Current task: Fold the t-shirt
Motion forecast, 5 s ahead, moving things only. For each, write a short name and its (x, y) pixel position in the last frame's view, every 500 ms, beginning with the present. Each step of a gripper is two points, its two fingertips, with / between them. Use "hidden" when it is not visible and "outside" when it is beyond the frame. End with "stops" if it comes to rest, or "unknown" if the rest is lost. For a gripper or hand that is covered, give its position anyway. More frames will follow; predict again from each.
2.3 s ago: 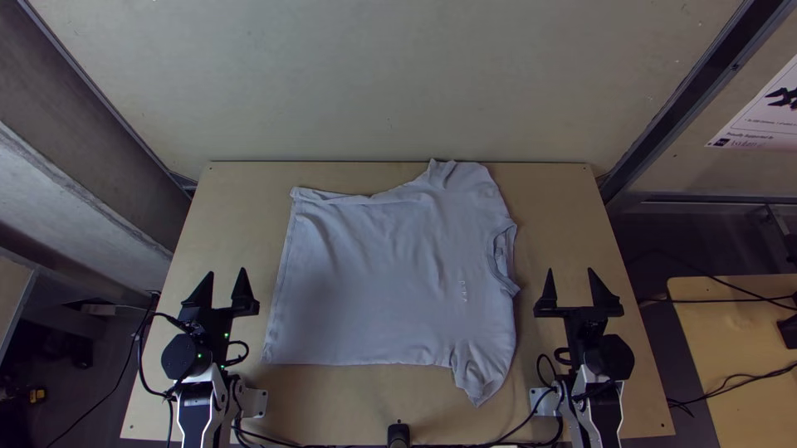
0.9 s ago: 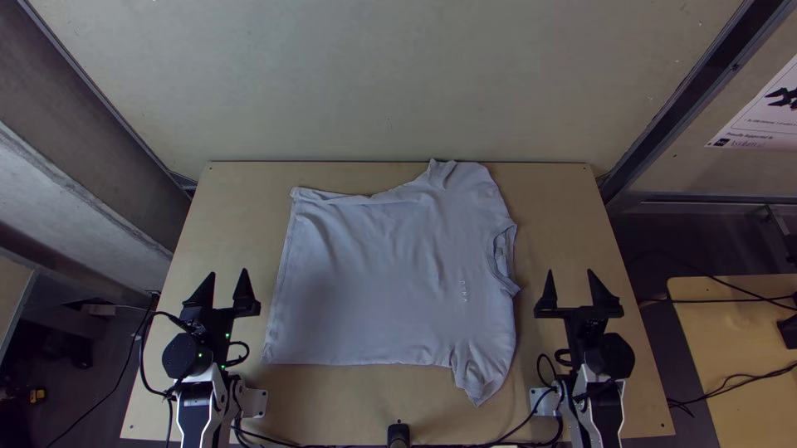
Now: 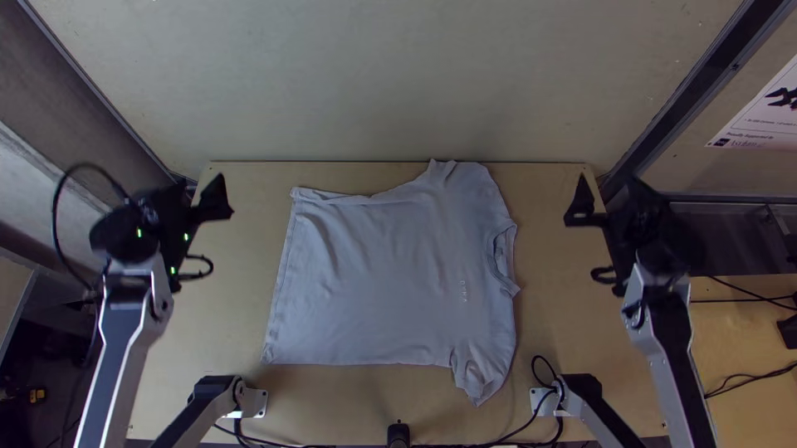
robot's left gripper: (187, 176)/(228, 171) (203, 140)/(242, 132) (256, 171)/(289, 167) (276, 190)/(306, 186) (274, 193)/(302, 190) (277, 197)/(305, 195) (284, 189)/(312, 188) (285, 175)/(315, 173) (285, 176)/(315, 174) (284, 176)/(314, 174) (276, 176)/(306, 173)
robot's right gripper: (576, 170)/(625, 169) (552, 120)/(595, 123) (516, 136)/(551, 142) (501, 143)/(533, 149) (499, 141)/(530, 148) (500, 135)/(531, 142) (493, 136)/(520, 146) (480, 163)/(506, 171) (473, 171)/(499, 178) (477, 165)/(503, 173) (487, 156)/(515, 164)

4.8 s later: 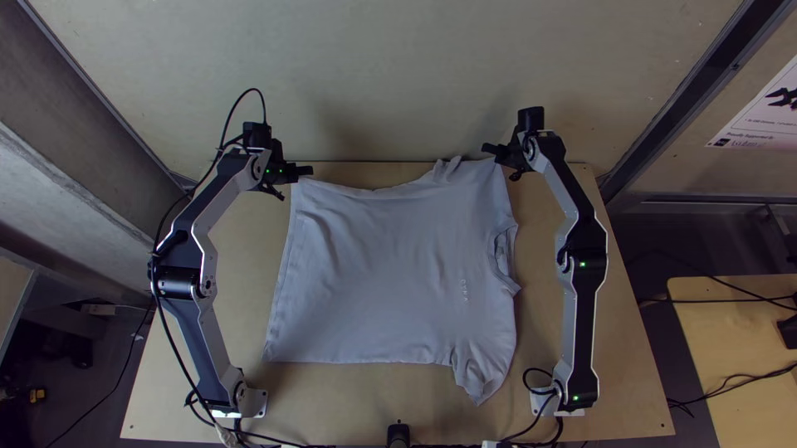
light grey t-shirt: (400, 274) (399, 279) (399, 285) (398, 290) stops
robot's left gripper: (278, 175)/(307, 173) (270, 188)/(299, 184) (271, 206)/(300, 201) (262, 204)/(293, 201) (259, 231)/(290, 230) (261, 255)/(291, 255) (253, 269)/(284, 271) (245, 323)/(277, 332) (244, 345)/(275, 356) (247, 350)/(277, 365) (250, 350)/(279, 367)
robot's right gripper: (485, 153)/(512, 162) (490, 169)/(518, 176) (494, 184)/(524, 189) (498, 212)/(529, 217) (500, 242)/(532, 246) (502, 262)/(534, 265) (504, 273)/(539, 275) (501, 315)/(538, 315) (497, 329)/(534, 328) (498, 334)/(535, 332) (503, 367)/(539, 362)

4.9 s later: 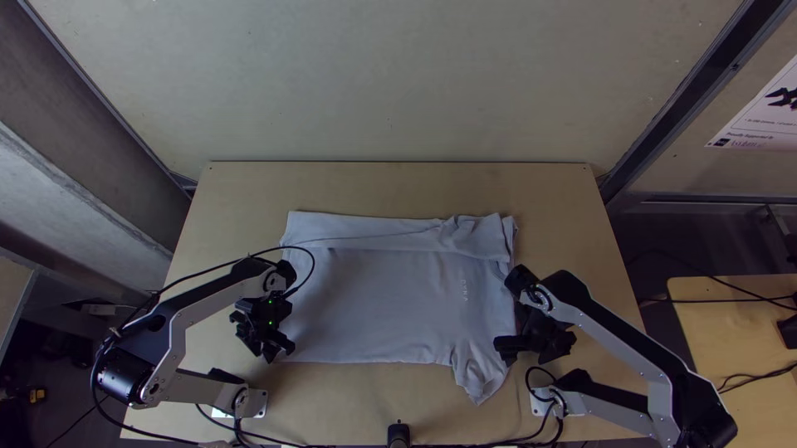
light grey t-shirt: (398, 296) (400, 296) (401, 295) (401, 292) (401, 278) (401, 263) (400, 253) (400, 249) stops
robot's left gripper: (249, 351)/(278, 368) (261, 342)/(289, 357) (263, 331)/(292, 344) (262, 324)/(292, 337) (256, 300)/(287, 308) (255, 263)/(287, 270) (262, 232)/(292, 239) (269, 217)/(298, 222) (274, 214)/(300, 213) (267, 227)/(286, 218) (273, 243)/(290, 232)
robot's right gripper: (504, 366)/(540, 362) (492, 371)/(527, 365) (487, 376)/(521, 368) (483, 363)/(517, 354) (494, 332)/(530, 327) (497, 284)/(532, 282) (492, 249)/(526, 247) (491, 229)/(522, 228) (504, 199)/(535, 202) (517, 183)/(551, 187) (524, 183)/(559, 187)

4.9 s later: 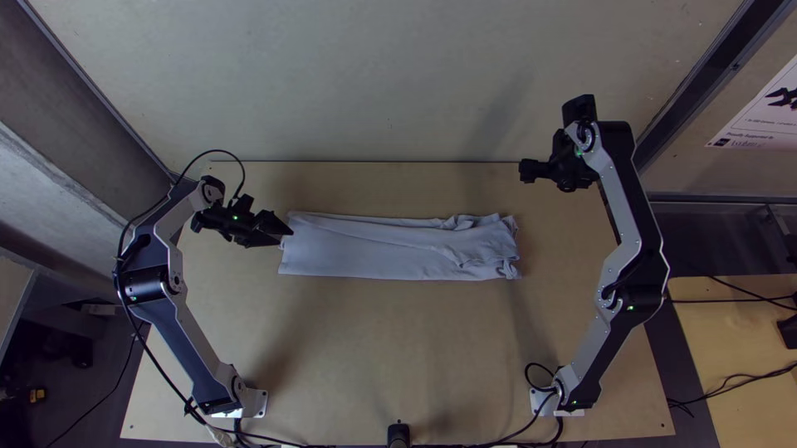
light grey t-shirt: (400, 246) (400, 246) (404, 247) (407, 248) (362, 244) (299, 241) (286, 236) (315, 239) (327, 240) (335, 243) (340, 245)
robot's left gripper: (275, 244)/(291, 233) (272, 242)/(288, 232) (307, 239)/(324, 230) (329, 239)/(352, 234) (277, 236)/(304, 229) (191, 231)/(222, 224) (200, 209)/(235, 209) (261, 208)/(296, 213) (301, 225)/(334, 232) (356, 240)/(388, 243) (378, 227)/(408, 225)
robot's right gripper: (522, 181)/(557, 185) (524, 191)/(560, 194) (521, 191)/(557, 194) (521, 191)/(557, 194) (521, 195)/(556, 198) (527, 197)/(563, 201) (529, 203)/(565, 208) (531, 205)/(568, 210) (531, 211)/(568, 216) stops

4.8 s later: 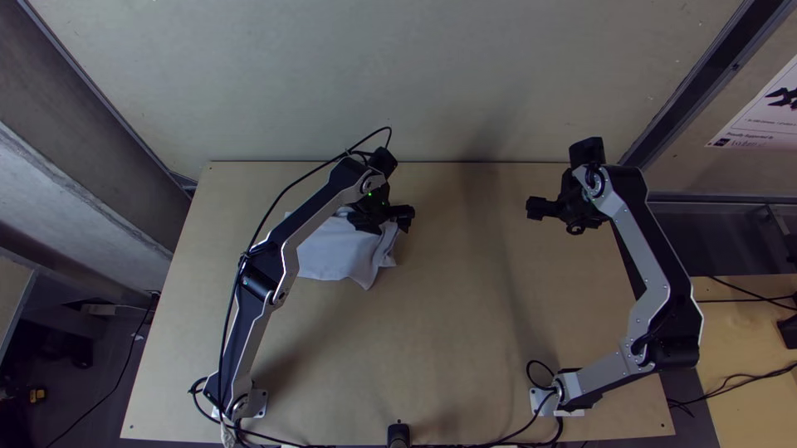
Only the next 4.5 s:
robot's left gripper: (376, 234)/(407, 232) (344, 201)/(375, 200) (257, 166)/(292, 165) (183, 142)/(228, 141) (146, 191)/(196, 188) (174, 252)/(221, 250) (202, 271)/(243, 269) stops
robot's right gripper: (531, 217)/(567, 222) (538, 208)/(575, 213) (557, 156)/(596, 160) (621, 101)/(680, 102) (620, 170)/(685, 168) (580, 254)/(634, 252) (550, 264)/(594, 261) (540, 272)/(581, 268) stops

